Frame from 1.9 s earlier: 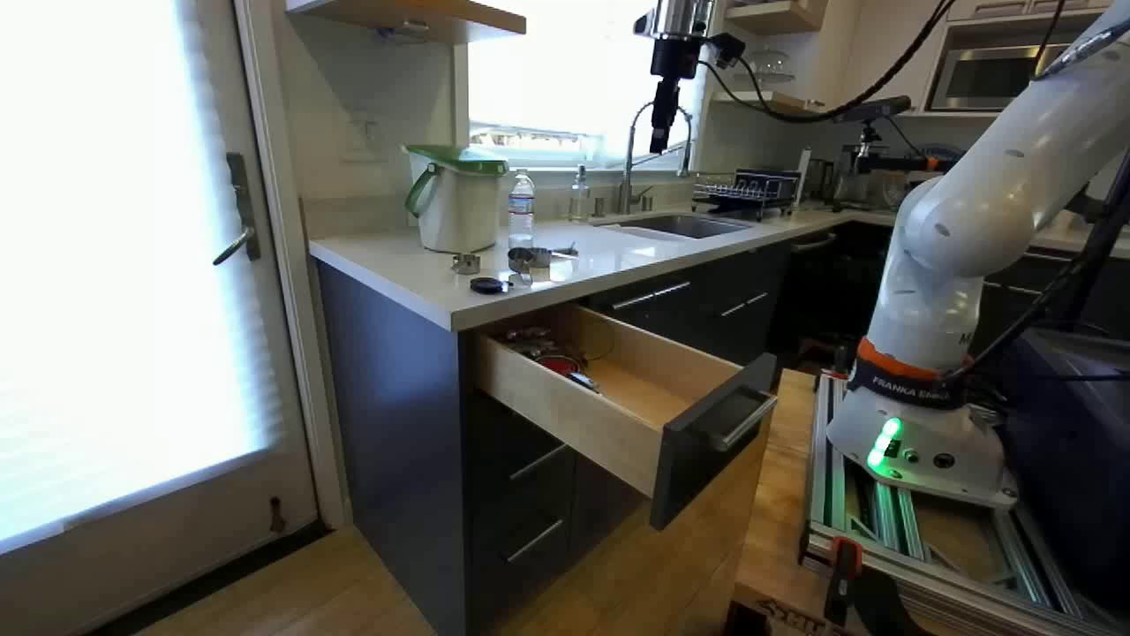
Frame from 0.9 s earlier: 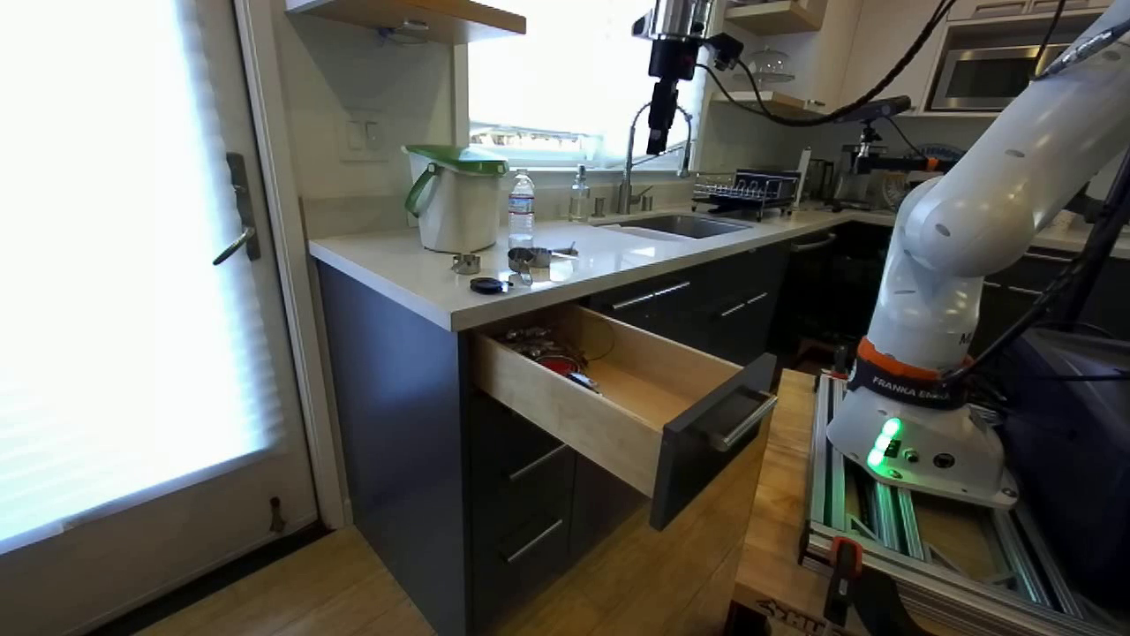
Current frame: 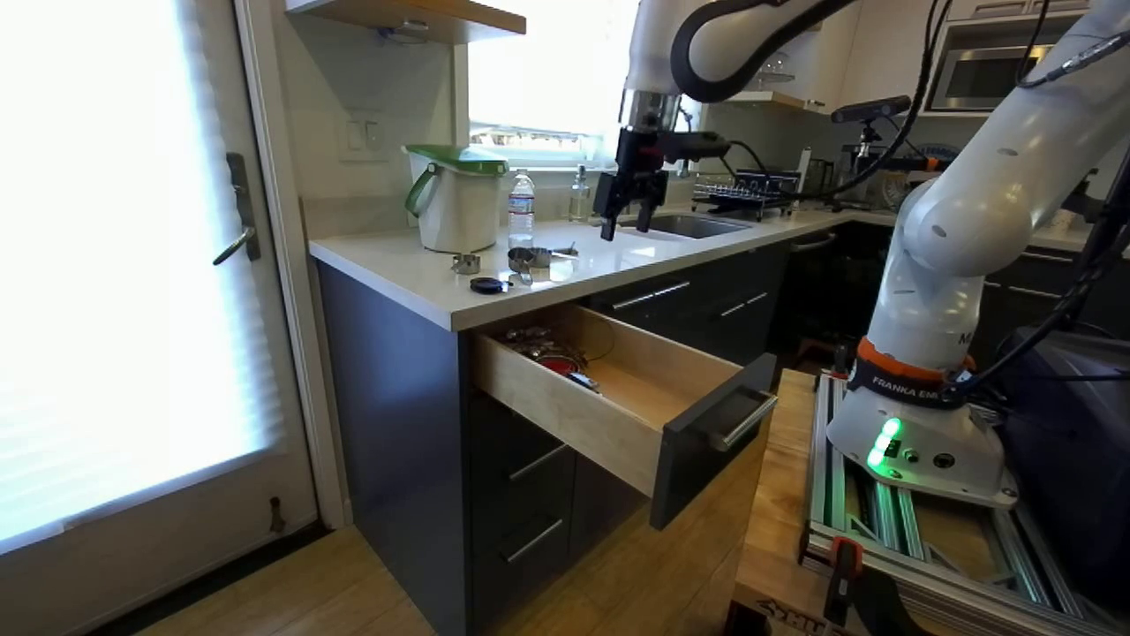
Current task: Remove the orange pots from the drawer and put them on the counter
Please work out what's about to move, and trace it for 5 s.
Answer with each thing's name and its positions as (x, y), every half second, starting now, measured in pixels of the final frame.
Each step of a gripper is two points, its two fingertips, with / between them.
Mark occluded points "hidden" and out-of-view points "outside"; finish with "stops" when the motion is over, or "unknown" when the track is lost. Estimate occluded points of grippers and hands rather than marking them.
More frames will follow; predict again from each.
gripper: (640, 231)/(609, 239) (644, 281)/(608, 293) (644, 285)/(609, 298) (636, 306)/(602, 320) (622, 346)/(589, 359) (610, 362)/(579, 371) (600, 369)/(577, 376) (592, 374)/(576, 379) stops

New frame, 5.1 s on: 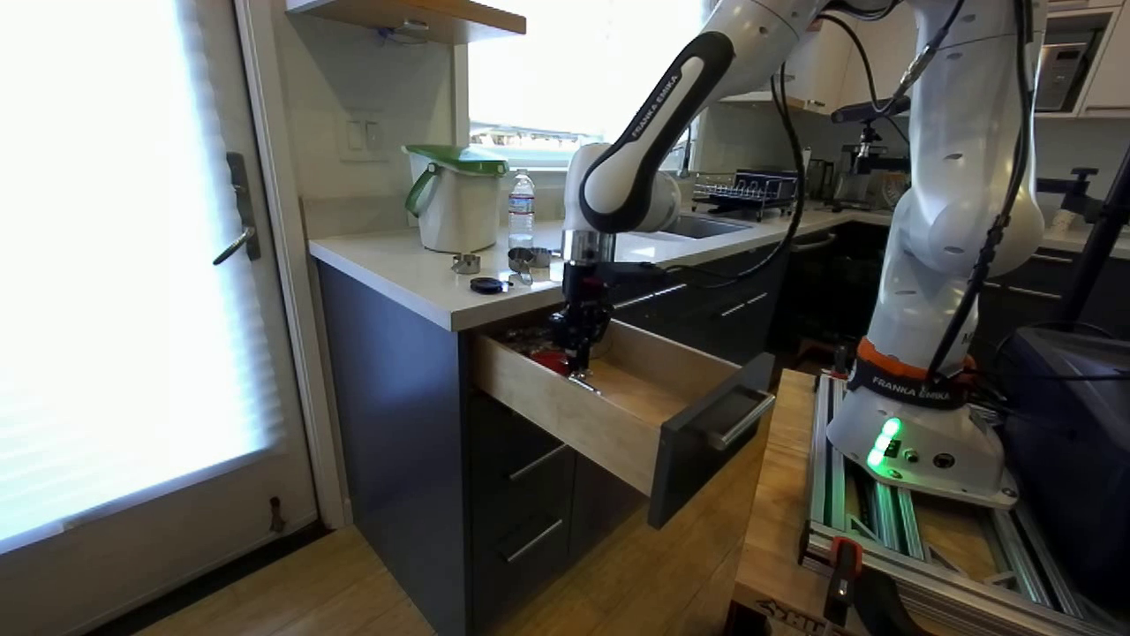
small red measuring cup: (556, 364) (554, 336) (564, 287) (566, 255) (565, 240) (564, 217) (574, 220) (578, 241) (573, 250) stops
gripper: (582, 367)/(575, 370) (583, 338)/(576, 340) (598, 290)/(591, 291) (598, 240)/(591, 241) (598, 243)/(591, 244) (590, 215)/(582, 215) (598, 223)/(590, 223) (602, 243)/(595, 243) (593, 251)/(587, 251) (586, 253)/(579, 253) (583, 253)/(576, 254)

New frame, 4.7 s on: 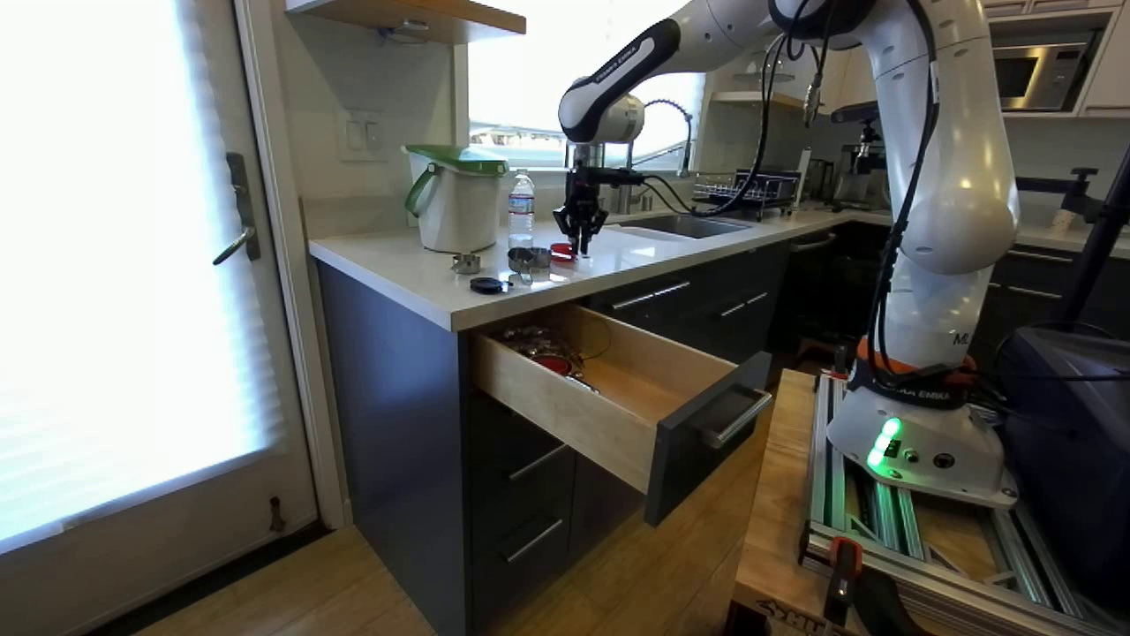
gripper: (584, 253)/(577, 254) (583, 254)/(576, 254) (589, 251)/(570, 252) (593, 237)/(561, 239) (599, 225)/(567, 226) (608, 233)/(575, 236) (613, 246)/(579, 250) (613, 244)/(579, 249) (614, 280)/(584, 284) (622, 320)/(590, 324) (606, 347)/(572, 353)

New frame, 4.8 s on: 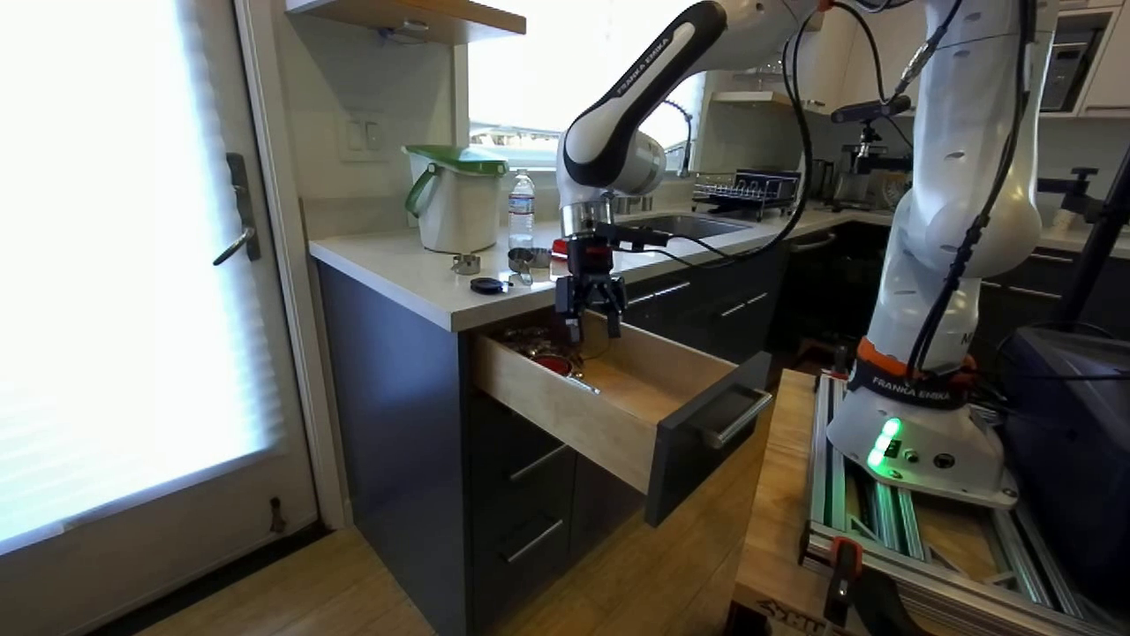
large red measuring cup: (554, 369) (554, 369) (554, 369) (554, 369) (554, 369) (553, 369) (550, 365) (546, 357) (541, 348) (549, 322) (562, 289)
gripper: (613, 338)/(581, 343) (591, 355)/(561, 360) (579, 363)/(562, 366) (579, 371)/(564, 374) (577, 376)/(563, 379) (580, 380)/(564, 384) (579, 387)/(566, 390) (577, 389)/(568, 391) (571, 369)/(563, 370) (590, 327)/(582, 328) (608, 286)/(602, 285)

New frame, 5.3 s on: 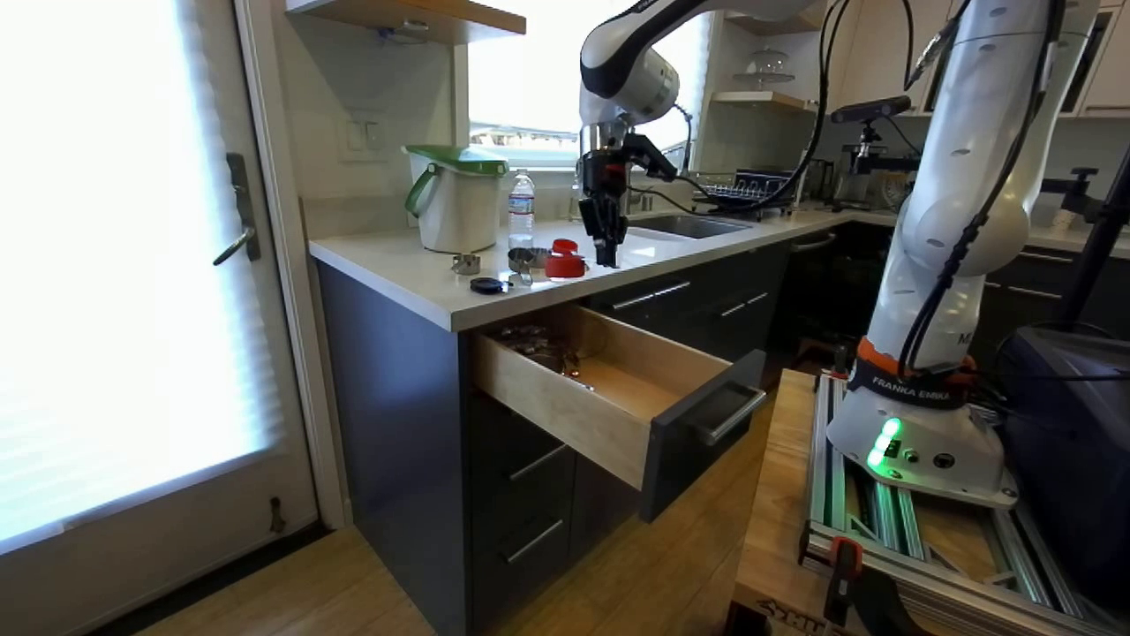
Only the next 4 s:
large red measuring cup: (570, 267) (567, 257) (565, 233) (580, 212) (591, 215) (594, 235) (591, 246) stops
gripper: (611, 267)/(606, 265) (610, 265)/(606, 263) (589, 226)/(583, 223) (599, 209)/(593, 207) (609, 224)/(602, 222) (610, 246)/(603, 244) (607, 255)/(600, 254) (608, 250)/(590, 246) (616, 232)/(584, 225)

